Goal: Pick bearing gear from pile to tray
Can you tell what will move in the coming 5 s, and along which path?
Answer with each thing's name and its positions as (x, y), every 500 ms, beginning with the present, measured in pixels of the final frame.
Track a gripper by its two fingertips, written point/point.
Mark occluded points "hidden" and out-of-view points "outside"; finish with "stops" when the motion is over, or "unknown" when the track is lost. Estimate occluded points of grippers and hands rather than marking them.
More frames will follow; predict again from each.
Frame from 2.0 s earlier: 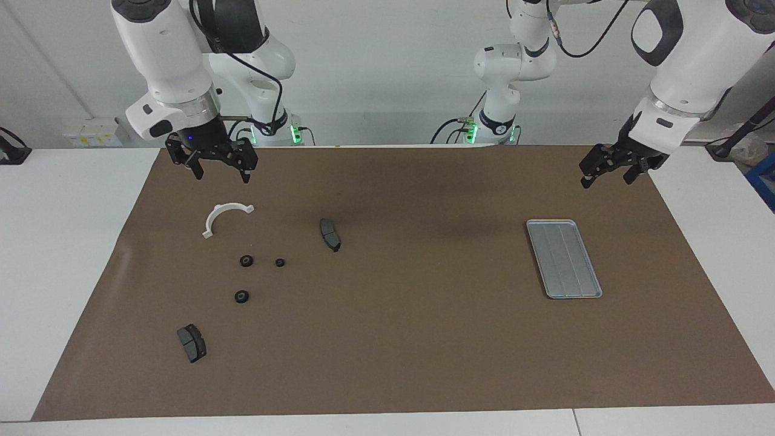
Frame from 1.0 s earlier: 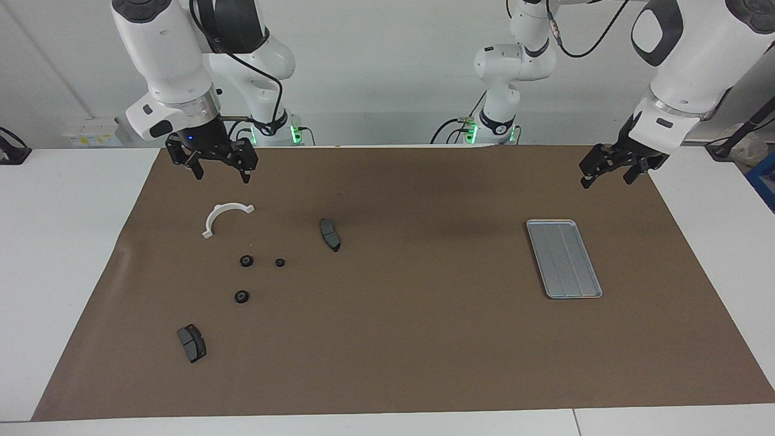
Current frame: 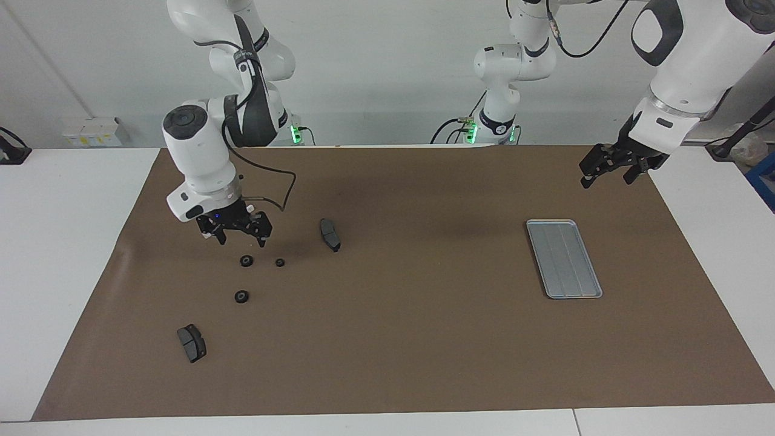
black bearing gear: (246, 260) (246, 260) (246, 260) (246, 260) (246, 260) (250, 260) (288, 253) (347, 244) (406, 248) stops
robot's right gripper: (225, 240)/(261, 242) (227, 265)/(261, 266) (230, 263)/(260, 265) (236, 261)/(261, 262) (241, 262)/(253, 263) (249, 259)/(261, 259) (314, 247)/(326, 249) (381, 236)/(392, 240) (403, 247)/(413, 252) (402, 249)/(412, 254) (392, 249)/(416, 259)

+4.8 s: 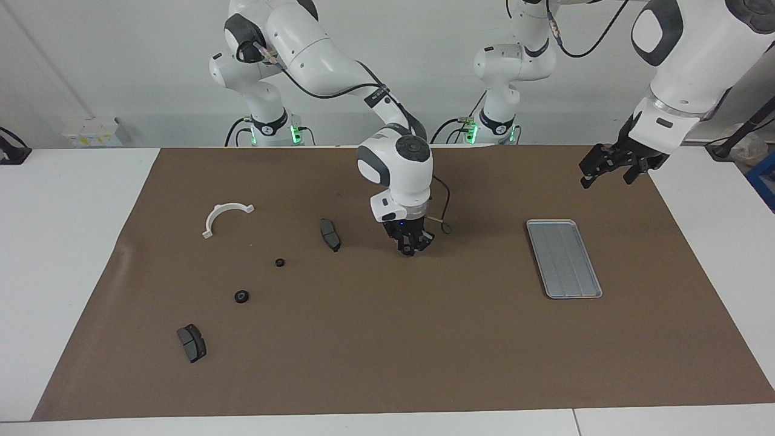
robot's left gripper: (588, 184)/(628, 179) (588, 184)/(628, 179) (588, 184)/(628, 179) (588, 184)/(628, 179) (588, 184)/(628, 179) (588, 183)/(628, 179) (565, 168)/(607, 167) (443, 188)/(482, 186) (401, 235)/(435, 233) (399, 245)/(431, 243) (394, 254)/(428, 252)
robot's right gripper: (397, 249)/(414, 257) (375, 258)/(401, 269) (319, 268)/(350, 279) (262, 281)/(297, 287) (236, 296)/(268, 299) (229, 297)/(261, 300) (227, 296)/(258, 300) (234, 300)/(253, 301) (238, 300)/(251, 302) (239, 301)/(251, 302) (245, 302)/(258, 303)

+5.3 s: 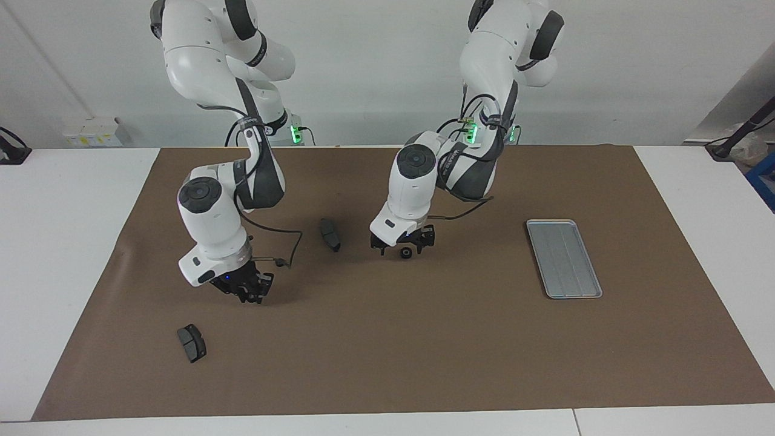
black bearing gear: (406, 253) (406, 253) (406, 253) (406, 253) (406, 253) (412, 255) (436, 263) (486, 271) (540, 270) (552, 266) (552, 263)
black bearing gear: (251, 297) (251, 264) (261, 245) (265, 244) (279, 241) (292, 240) (313, 240) (347, 241) (387, 247) (403, 254) (406, 256)
robot's left gripper: (384, 253)/(418, 251) (386, 253)/(418, 251) (390, 254)/(417, 253) (392, 255)/(415, 253) (400, 257)/(416, 256) (402, 257)/(414, 257) (424, 266)/(436, 265) (504, 276)/(517, 277) (546, 269)/(558, 272) (549, 263)/(566, 267) (532, 269)/(556, 273)
robot's right gripper: (245, 300)/(259, 301) (245, 268)/(259, 269) (256, 248)/(270, 248) (266, 245)/(281, 246) (272, 244)/(286, 245) (282, 244)/(296, 244) (299, 244)/(312, 245) (352, 243)/(364, 246) (391, 251)/(402, 254) (398, 256)/(412, 262) (365, 257)/(395, 269)

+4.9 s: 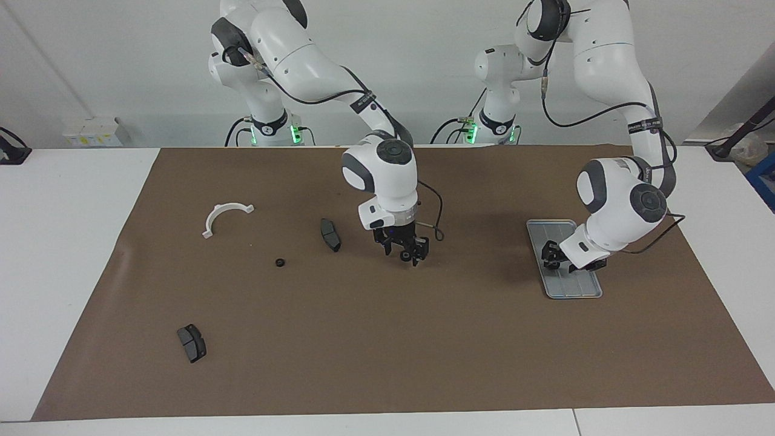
black bearing gear: (406, 256) (406, 256) (406, 256) (406, 256) (406, 256) (411, 257) (463, 267) (554, 260) (565, 251) stops
small black bearing gear: (280, 262) (280, 262) (280, 262) (280, 262) (280, 262) (281, 262) (303, 262) (370, 252) (398, 255) (407, 258) (407, 258)
robot's left gripper: (545, 267)/(569, 272) (458, 266)/(481, 265) (408, 258)/(428, 256) (400, 259)/(419, 257) (396, 258)/(414, 257) (401, 258)/(413, 257) (458, 271)/(471, 269) (555, 258)/(567, 260) (566, 244)/(579, 247) (542, 247)/(576, 254) (436, 247)/(468, 246)
robot's right gripper: (376, 256)/(406, 268) (308, 253)/(341, 262) (276, 256)/(310, 259) (267, 260)/(296, 263) (269, 261)/(292, 263) (276, 263)/(285, 264) (294, 262)/(302, 264) (365, 251)/(372, 253) (402, 252)/(410, 255) (385, 258)/(410, 268) (326, 265)/(360, 272)

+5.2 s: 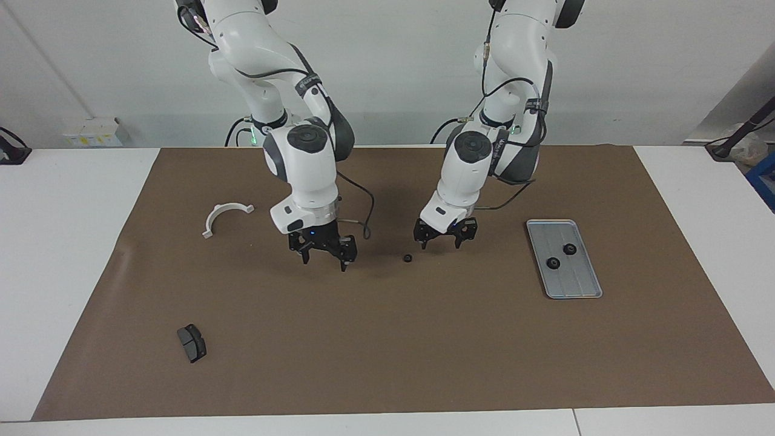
small black bearing gear: (407, 258) (407, 258) (407, 258) (407, 258) (407, 258) (408, 258) (433, 259) (527, 254) (559, 242) stops
robot's left gripper: (421, 248)/(452, 247) (409, 263)/(440, 262) (392, 261)/(419, 261) (399, 259)/(417, 258) (404, 258)/(413, 257) (409, 257)/(417, 257) (488, 262)/(498, 261) (556, 242)/(565, 244) (550, 236)/(566, 240) (564, 228)/(601, 236) (590, 181)/(635, 186)
robot's right gripper: (302, 260)/(337, 267) (285, 242)/(323, 247) (282, 243)/(319, 246) (246, 225)/(286, 227) (181, 180)/(226, 179) (169, 161)/(214, 161) (170, 159)/(215, 161) (168, 163)/(214, 165) (172, 168)/(218, 168) stops

